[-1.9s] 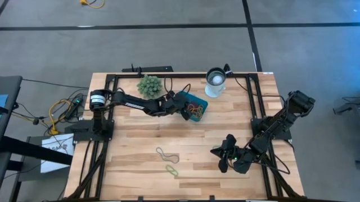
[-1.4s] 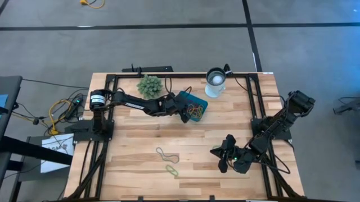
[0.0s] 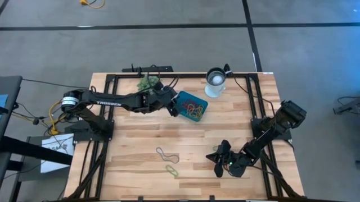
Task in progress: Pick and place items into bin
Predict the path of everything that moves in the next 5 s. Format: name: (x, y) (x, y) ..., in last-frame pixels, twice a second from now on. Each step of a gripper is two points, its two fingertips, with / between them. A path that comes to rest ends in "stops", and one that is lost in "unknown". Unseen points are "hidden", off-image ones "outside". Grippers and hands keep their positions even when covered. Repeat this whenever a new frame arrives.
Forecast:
blue rubber band: (167, 156) (167, 156) (167, 156) (167, 156) (167, 156) (172, 150) (179, 142) (183, 123) (184, 101) stops
robot's left gripper: (177, 94)/(179, 96) (172, 136)/(172, 139) (162, 156)/(162, 158) (162, 153)/(162, 157) (163, 156)/(163, 161) (165, 157)/(165, 160) (173, 150)/(173, 150) (184, 104)/(184, 104) (184, 97)/(184, 97) (182, 94)/(183, 96) (183, 92)/(185, 95)
robot's right gripper: (206, 156)/(206, 156) (206, 157)/(206, 157) (205, 155)/(205, 155) (197, 158)/(197, 158) (193, 165)/(192, 160) (193, 165)/(192, 159) (196, 166)/(196, 160) (203, 178)/(204, 173) (205, 179)/(205, 174) (205, 179)/(205, 175) (207, 172)/(207, 167)

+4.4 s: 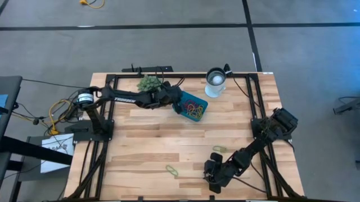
green rubber band: (220, 149) (220, 149) hidden hidden hidden hidden (196, 108) (195, 110) stops
robot's left gripper: (182, 95)/(183, 95) (183, 93)/(185, 97) (180, 105)/(181, 109) (176, 117)/(176, 121) (176, 117)/(177, 122) (176, 118)/(176, 123) (172, 129)/(173, 133) (171, 129)/(172, 133) (169, 140)/(169, 144) (169, 164)/(168, 169) (173, 168)/(172, 173)
robot's right gripper: (205, 179)/(205, 174) (205, 176)/(204, 172) (217, 153)/(218, 149) (220, 151)/(221, 147) (220, 150)/(221, 148) (215, 140)/(215, 140) (197, 110)/(197, 110) (196, 112)/(197, 112) (192, 112)/(193, 110) (192, 130)/(193, 127) (198, 156)/(198, 153)

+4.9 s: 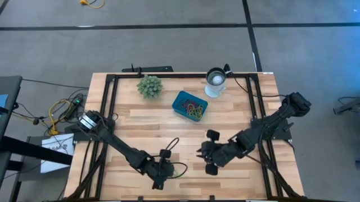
robot's left gripper: (173, 168)/(172, 173) (174, 166)/(173, 170) (174, 166)/(173, 171) (174, 166)/(173, 171) (175, 167)/(175, 167) (179, 133)/(179, 133) (184, 105)/(184, 105) (187, 98)/(187, 98) (192, 100)/(192, 100) stops
robot's right gripper: (197, 154)/(198, 150) (199, 161)/(199, 158) (200, 164)/(200, 160) (200, 164)/(200, 160) (199, 163)/(200, 159) (206, 164)/(206, 160) (217, 172)/(217, 169) (218, 177)/(219, 173) (216, 182)/(217, 179) stops

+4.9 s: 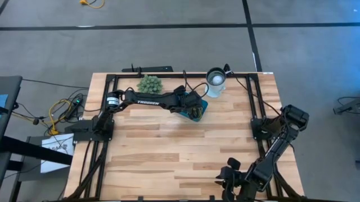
robot's left gripper: (191, 101)/(191, 101) (193, 102)/(193, 102) (195, 107)/(195, 107) (195, 107)/(196, 109) (190, 100)/(192, 104) (160, 87)/(162, 92) (129, 95)/(131, 100) (140, 126)/(139, 131) (127, 122)/(125, 126) (128, 127)/(126, 132) (128, 130)/(126, 135)
robot's right gripper: (216, 181)/(217, 178) (216, 182)/(216, 179) (216, 183)/(217, 180) (216, 183)/(217, 180) (220, 177)/(221, 174) (233, 147)/(233, 144) (238, 137)/(238, 134) (236, 150)/(235, 147) (235, 138)/(233, 135) (231, 132)/(229, 129) (231, 131)/(229, 128)

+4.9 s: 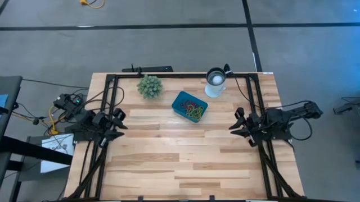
robot's left gripper: (127, 129)/(124, 133) (136, 132)/(134, 136) stops

